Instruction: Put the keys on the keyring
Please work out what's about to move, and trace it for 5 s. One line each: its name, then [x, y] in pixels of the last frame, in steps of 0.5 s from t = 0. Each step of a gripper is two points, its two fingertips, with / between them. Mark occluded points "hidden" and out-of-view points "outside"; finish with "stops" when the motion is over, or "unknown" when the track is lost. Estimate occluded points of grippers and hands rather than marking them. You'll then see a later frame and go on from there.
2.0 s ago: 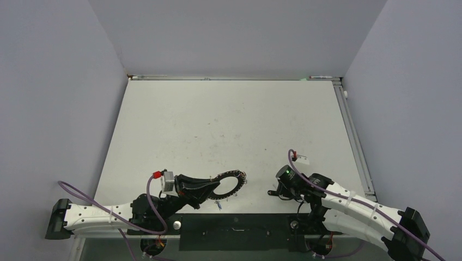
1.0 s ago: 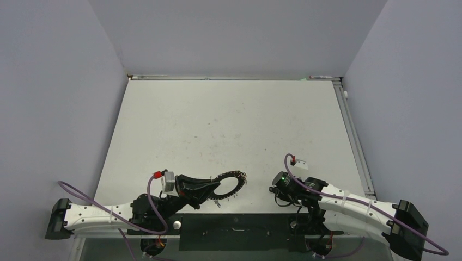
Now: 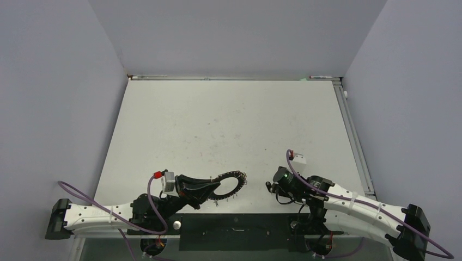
large perforated metal keyring: [227, 185] [227, 185] [227, 186] [227, 187] [228, 187] [229, 188] [231, 193] [230, 201] [229, 206] [230, 209] [232, 213]
black-headed key: [269, 187] [269, 187] hidden hidden hidden [261, 165] [258, 164] [250, 168] hidden hidden hidden
blue-headed key: [217, 203] [216, 203] [219, 206] [216, 204] [220, 207] [220, 208] [220, 212] [219, 219] [219, 225] hidden hidden
robot's left gripper: [219, 180]/[219, 181] [219, 180]/[220, 182] [219, 180]/[220, 182] [220, 181]/[221, 183] [220, 181]/[220, 183] [221, 181]/[222, 183] [226, 183]/[226, 184] [224, 188]/[224, 189] [223, 191]/[223, 191] [226, 195]/[226, 195] [228, 197]/[229, 197]
robot's right gripper: [273, 186]/[280, 188] [270, 191]/[278, 192] [271, 192]/[277, 192] [271, 190]/[274, 190] [266, 185]/[269, 185] [262, 161]/[264, 160] [256, 155]/[258, 154] [241, 168]/[242, 165] [230, 187]/[231, 184] [226, 191]/[227, 188] [226, 197]/[226, 194]

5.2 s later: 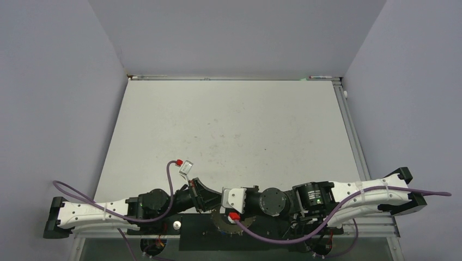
robot's right gripper: [225, 197]/[226, 194] [224, 191]/[224, 188] [223, 195]/[223, 192] [223, 195]/[223, 192] [223, 192]/[223, 189] [223, 191]/[223, 188] [223, 189]/[223, 186] [224, 189]/[225, 182] [225, 183]/[227, 175] [226, 162]/[235, 150] [221, 192]/[234, 176]

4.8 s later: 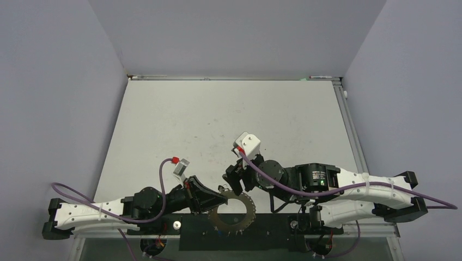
large perforated metal keyring: [232, 211] [231, 209] [231, 209] [232, 210] [232, 209] [232, 206] [230, 207] [229, 205] [228, 203] stops
black-headed key: [222, 189] [222, 187] [222, 187] [223, 186] [223, 185] [217, 180] [220, 185] [219, 183] [218, 181] stops
robot's left gripper: [227, 197]/[227, 198] [226, 195]/[226, 196] [226, 195]/[226, 196] [228, 197]/[228, 198] [228, 196]/[228, 197] [225, 192]/[225, 193] [224, 194]/[224, 194] [223, 191]/[223, 192] [222, 190]/[222, 190] stops
robot's right gripper: [224, 176]/[237, 162] [219, 193]/[233, 177] [221, 192]/[235, 176] [224, 188]/[237, 173] [227, 183]/[239, 167] [224, 176]/[236, 160] [226, 190]/[238, 177] [226, 206]/[235, 196] [223, 202]/[235, 192] [218, 196]/[230, 187] [219, 195]/[228, 188]

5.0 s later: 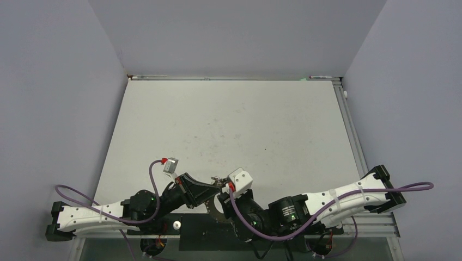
large perforated metal keyring: [227, 201] [226, 202] [226, 203] [227, 204] [228, 205] [229, 205] [230, 206] [231, 207] [231, 209] [232, 212] [232, 217]
black-headed key: [216, 180] [215, 180] [215, 180] [214, 180] [217, 181] [218, 183] [218, 184] [218, 185] [219, 186] [222, 189] [226, 195]
blue-headed key: [217, 221] [217, 223] [216, 223] [216, 224] [216, 228] [217, 229] [217, 228] [218, 227] [218, 229] [217, 236] [216, 240]
robot's left gripper: [220, 187]/[220, 188] [219, 188]/[219, 189] [219, 188]/[219, 189] [220, 190]/[220, 190] [221, 191]/[221, 191] [221, 191]/[221, 191] [222, 190]/[222, 190] [224, 193]/[224, 193] [223, 193]/[223, 194] [226, 197]/[226, 198] [228, 202]/[228, 203]
robot's right gripper: [219, 195]/[228, 188] [223, 193]/[225, 191] [224, 192]/[226, 191] [225, 188]/[228, 186] [232, 174]/[234, 172] [227, 183]/[231, 180] [222, 190]/[227, 186] [226, 170]/[231, 167] [227, 170]/[239, 158] [222, 203]/[224, 182] [220, 203]/[218, 186]

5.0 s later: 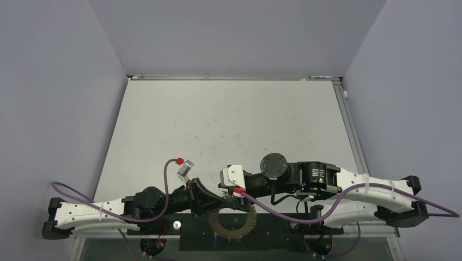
large perforated metal keyring: [232, 217] [233, 219] [233, 220] [233, 221] [233, 221] [231, 218] [229, 216] [228, 215] [227, 213] [227, 211] [227, 207]
blue-headed key: [216, 240] [216, 235] [216, 236] [216, 237] [215, 236] [212, 232] [211, 229] [210, 226] [210, 224] [207, 226] hidden
robot's left gripper: [228, 202]/[228, 203] [229, 204]/[229, 205] [230, 206]/[230, 207] [230, 207]/[230, 207] [230, 207]/[230, 208] [230, 207]/[230, 207] [222, 199]/[222, 205] [215, 190]/[218, 203] [223, 189]/[226, 199] [223, 188]/[227, 198] [222, 183]/[227, 208]
robot's right gripper: [220, 204]/[218, 186] [226, 193]/[223, 180] [226, 199]/[222, 187] [226, 203]/[222, 192] [225, 202]/[222, 196] [224, 200]/[223, 197] [221, 196]/[220, 193] stops

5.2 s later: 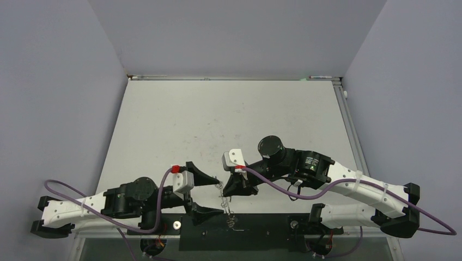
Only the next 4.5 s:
large perforated metal keyring: [227, 205] [225, 207] [226, 207] [228, 207] [230, 206] [233, 200] [234, 194] stops
robot's left gripper: [219, 181]/[224, 210] [213, 176]/[217, 209] [225, 185]/[225, 207] [229, 192]/[229, 205] [229, 195]/[229, 201] [228, 195]/[228, 198] [228, 189]/[228, 192] stops
robot's right gripper: [224, 194]/[223, 191] [224, 195]/[223, 192] [223, 199]/[222, 196] [223, 200]/[222, 197] [223, 200]/[222, 197] [223, 201]/[222, 198] [226, 205]/[223, 187] [229, 191]/[229, 176] [225, 191]/[225, 186] [225, 191]/[225, 188]

